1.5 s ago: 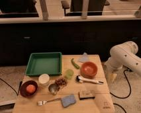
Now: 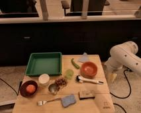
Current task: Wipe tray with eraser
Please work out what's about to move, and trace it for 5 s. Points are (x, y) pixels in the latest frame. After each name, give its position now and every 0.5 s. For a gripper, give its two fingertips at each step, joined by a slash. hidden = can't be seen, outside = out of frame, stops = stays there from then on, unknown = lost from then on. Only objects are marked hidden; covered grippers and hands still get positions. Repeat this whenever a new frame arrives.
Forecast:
robot's right gripper: (110, 82)/(106, 66) (110, 85)/(104, 69) (111, 91)/(103, 73) (110, 94)/(102, 76) (109, 96)/(100, 79) (108, 98)/(99, 81) (107, 100)/(97, 82) (105, 100)/(95, 83) (103, 101)/(94, 84) (101, 102)/(92, 85) (98, 103)/(90, 86)

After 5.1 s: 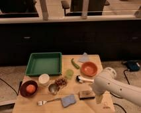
robot's right gripper: (98, 103)/(89, 86) (95, 103)/(87, 87) (93, 103)/(85, 87) (93, 102)/(85, 87) (93, 102)/(85, 86) (92, 102)/(85, 86) (92, 101)/(86, 86) (93, 101)/(86, 86) stops

